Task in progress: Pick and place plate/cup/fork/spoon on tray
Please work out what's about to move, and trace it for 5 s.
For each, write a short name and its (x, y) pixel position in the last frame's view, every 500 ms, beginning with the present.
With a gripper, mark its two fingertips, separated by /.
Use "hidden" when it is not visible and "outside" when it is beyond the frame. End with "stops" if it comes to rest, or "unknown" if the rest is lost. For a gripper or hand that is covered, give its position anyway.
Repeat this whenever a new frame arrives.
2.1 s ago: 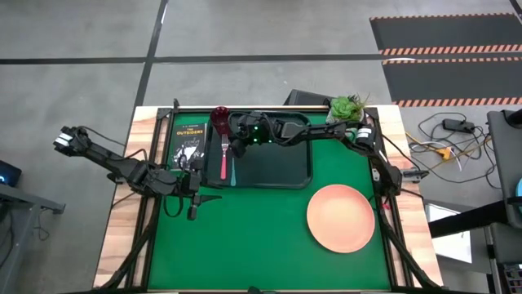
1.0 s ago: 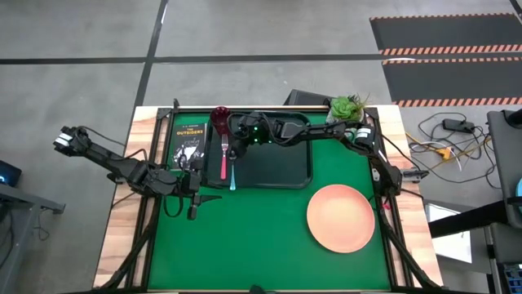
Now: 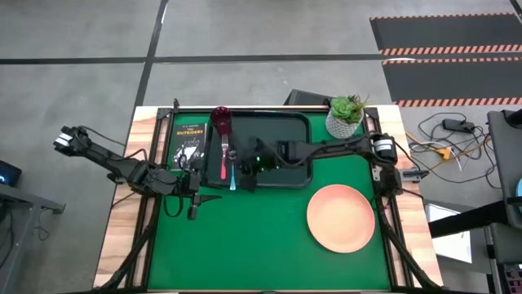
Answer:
blue-handled spoon: (232, 168) (232, 168) (232, 168) (232, 167) (232, 166) (232, 165) (232, 165) (231, 162) stops
robot's left gripper: (221, 189)/(220, 195) (226, 186)/(226, 190) (235, 173)/(235, 173) (233, 168)/(233, 168) (233, 163)/(233, 163) (232, 168)/(232, 168) (232, 164)/(232, 164) (233, 171)/(233, 171) (232, 168)/(232, 168) (234, 156)/(234, 156) (242, 175)/(242, 175)
robot's right gripper: (233, 164)/(234, 162) (250, 194)/(250, 194) (262, 189)/(262, 189) (264, 189)/(264, 189) stops

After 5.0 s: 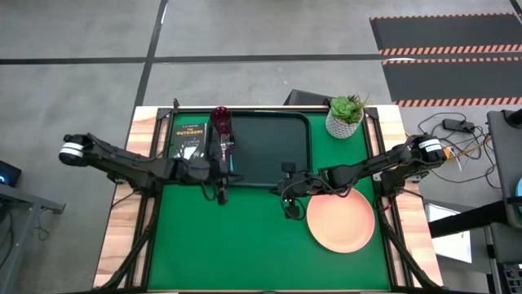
robot's left gripper: (242, 175)/(242, 175) (244, 180)/(244, 180) (241, 184)/(241, 184) (237, 180)/(237, 180) (236, 170)/(236, 170) (232, 155)/(232, 155) (232, 146)/(232, 146) stops
robot's right gripper: (268, 191)/(268, 191) (268, 193)/(268, 193) (268, 201)/(268, 201) (269, 206)/(269, 206) (273, 200)/(273, 200) (281, 193)/(281, 193) stops

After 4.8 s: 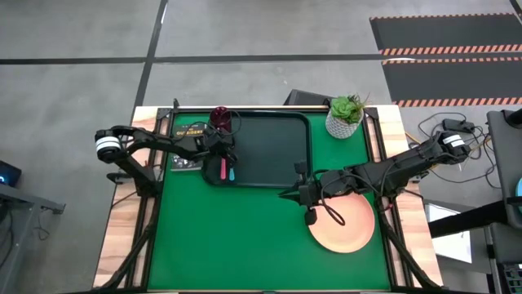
robot's left gripper: (230, 145)/(230, 145) (231, 147)/(231, 147) (226, 150)/(226, 150) (230, 152)/(230, 152) (230, 153)/(230, 153) (233, 153)/(233, 153) (228, 167)/(228, 167) (232, 169)/(232, 169) (240, 176)/(240, 176) (239, 192)/(239, 192) (240, 193)/(240, 193)
robot's right gripper: (283, 193)/(283, 193) (283, 193)/(283, 193) (283, 193)/(283, 193) (283, 193)/(283, 193) (283, 193)/(283, 193) (283, 193)/(283, 193) (283, 193)/(283, 193) (283, 193)/(283, 193) (283, 193)/(283, 193) (281, 217)/(281, 217) (308, 235)/(308, 235)

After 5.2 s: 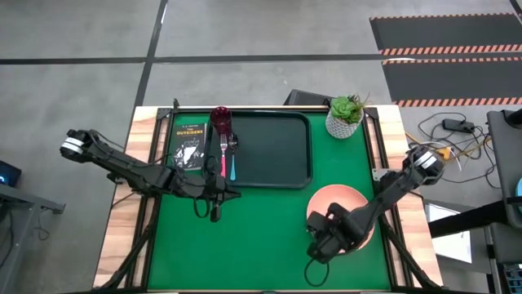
peach plate: (341, 218) (341, 218) (341, 218) (337, 214) (323, 203) (304, 190) (286, 178) (272, 160) (268, 146) stops
robot's right gripper: (316, 237)/(316, 237) (314, 243)/(315, 241) (310, 245)/(314, 237) (309, 242)/(312, 237) (311, 243)/(311, 243) (301, 259)/(301, 259) (287, 234)/(287, 234) (267, 187)/(267, 187) (261, 166)/(261, 166) stops

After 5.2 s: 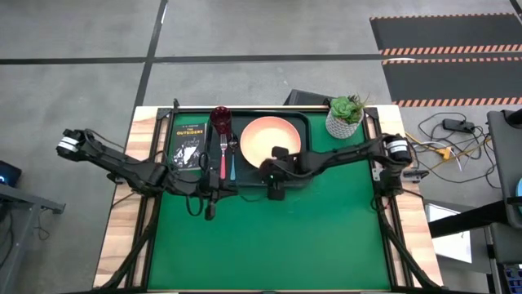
robot's left gripper: (236, 192)/(236, 192) (226, 188)/(226, 188) (210, 184)/(210, 184) (203, 182)/(203, 182) (203, 183)/(203, 183) (204, 183)/(204, 183) (204, 183)/(204, 183) (204, 184)/(204, 184) (206, 186)/(206, 186) (208, 187)/(208, 187) (210, 189)/(210, 189)
robot's right gripper: (262, 176)/(263, 171) (268, 191)/(268, 187) (290, 182)/(291, 179) (311, 176)/(311, 173) (323, 173)/(323, 170) (330, 172)/(330, 169) stops

